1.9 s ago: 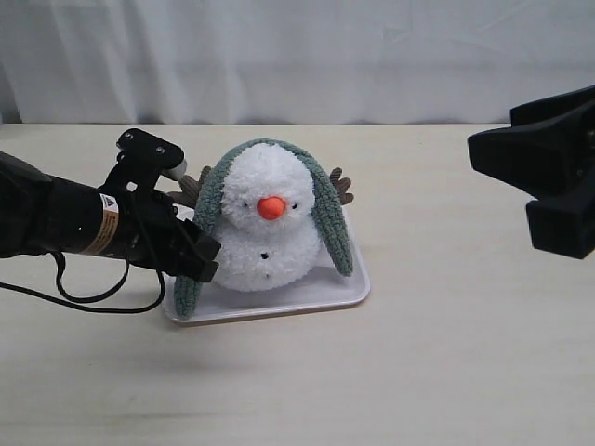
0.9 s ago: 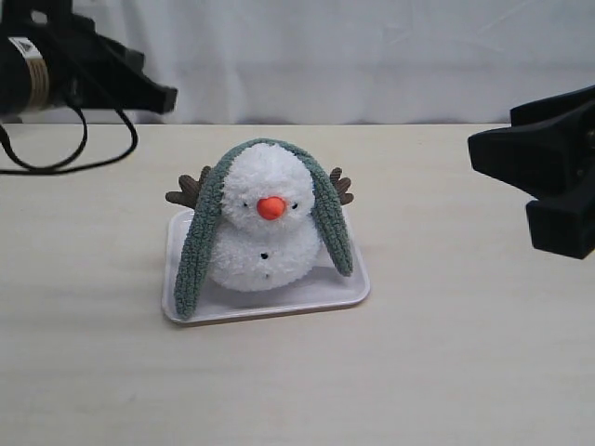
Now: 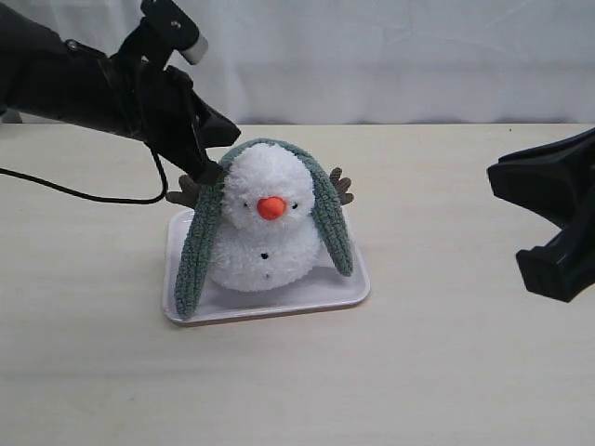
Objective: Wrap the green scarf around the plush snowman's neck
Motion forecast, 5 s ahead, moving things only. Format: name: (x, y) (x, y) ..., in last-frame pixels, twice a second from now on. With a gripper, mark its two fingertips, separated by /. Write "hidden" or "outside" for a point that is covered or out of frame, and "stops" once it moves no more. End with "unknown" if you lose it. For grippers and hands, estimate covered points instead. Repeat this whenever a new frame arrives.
green scarf: (262, 224) (262, 226) (262, 230) (262, 232) (262, 234) (262, 234) (262, 234) (262, 234) (260, 236) (257, 239) (255, 241)
robot's left gripper: (238, 134)/(238, 134) (240, 159)/(240, 159) (238, 177)/(238, 177) (237, 164)/(237, 164) (212, 176)/(212, 176) (209, 208)/(209, 208) (211, 190)/(211, 190) (202, 173)/(202, 173) (187, 207)/(187, 207) stops
robot's right gripper: (496, 180)/(500, 176) (496, 179)/(500, 176) (495, 180)/(500, 176) (495, 180)/(500, 176) (495, 180)/(500, 176) (495, 180)/(500, 177) (470, 215)/(494, 196) (411, 229)/(445, 214) (334, 260)/(367, 232) (343, 260)/(347, 256) (330, 298)/(332, 296)

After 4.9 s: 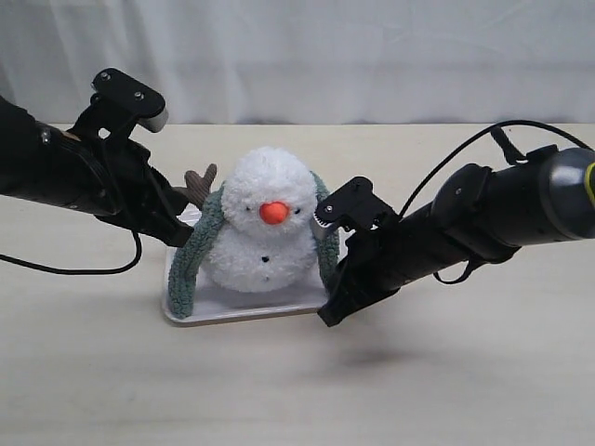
green scarf: (255, 241) (255, 241) (255, 241) (256, 242) (256, 242) (256, 242) (256, 245) (258, 254) (259, 262) (263, 259) (268, 267)
robot's left gripper: (188, 205)/(188, 205) (190, 219)/(190, 219) (191, 220)/(191, 220) (182, 222)/(205, 240) (176, 257)/(209, 283) (193, 271)/(194, 272) (198, 272)/(198, 273) (199, 271)/(200, 271) (199, 268)/(199, 268) (217, 307)/(217, 307) (225, 301)/(225, 302)
robot's right gripper: (332, 291)/(335, 288) (333, 314)/(336, 312) (329, 305)/(338, 297) (317, 285)/(353, 259) (320, 277)/(355, 253) (338, 278)/(342, 275) (336, 287)/(339, 285) (332, 283)/(335, 281) (329, 326)/(331, 324) (325, 301)/(328, 300) (324, 309)/(327, 307)

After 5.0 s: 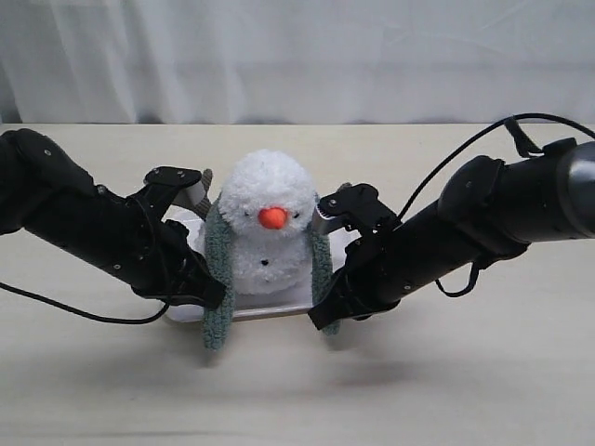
green scarf: (268, 267) (266, 270) (267, 274) (269, 277) (270, 279) (270, 279) (270, 279) (267, 271) (265, 264) stops
white tray: (264, 262) (264, 262) (264, 267) (264, 272) (264, 275) (264, 275) (264, 275) (265, 268) (265, 262) stops
robot's left gripper: (225, 301)/(225, 302) (216, 306)/(216, 307) (214, 326)/(215, 326) (202, 284)/(229, 301) (170, 255)/(200, 275) (150, 266)/(150, 266) (164, 325)/(164, 325) (185, 355)/(185, 355) (189, 328)/(189, 328) (189, 322)/(189, 322) (187, 243)/(187, 243)
robot's right gripper: (324, 309)/(327, 307) (325, 321)/(328, 319) (323, 323)/(331, 317) (306, 312)/(342, 289) (321, 249)/(359, 228) (359, 175)/(363, 173) (391, 118)/(394, 116) (389, 130)/(392, 128) (388, 136)/(392, 134) (387, 142)/(390, 140) (401, 125)/(405, 123)

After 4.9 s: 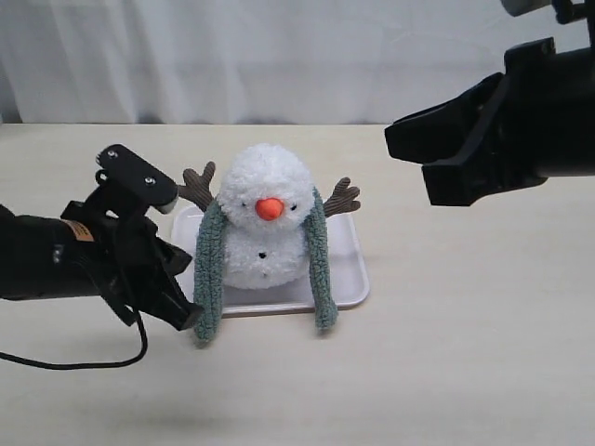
robot's left gripper: (191, 266)/(191, 266) (153, 171)/(153, 171) (123, 150)/(123, 150) (83, 128)/(83, 128) outside outside outside outside outside outside outside
robot's right gripper: (390, 139)/(394, 137) (477, 57)/(481, 55) (512, 35)/(516, 33) stops

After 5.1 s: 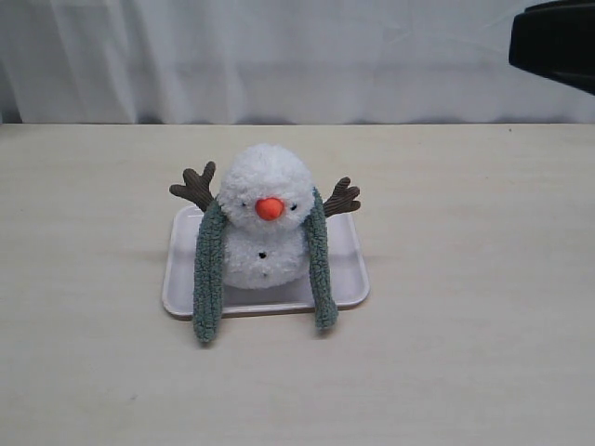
robot's right gripper: (511, 40)/(515, 37) (511, 40)/(515, 37) (511, 40)/(515, 37) (511, 40)/(515, 37) (511, 40)/(515, 37) (560, 44)/(564, 41) outside outside outside outside outside

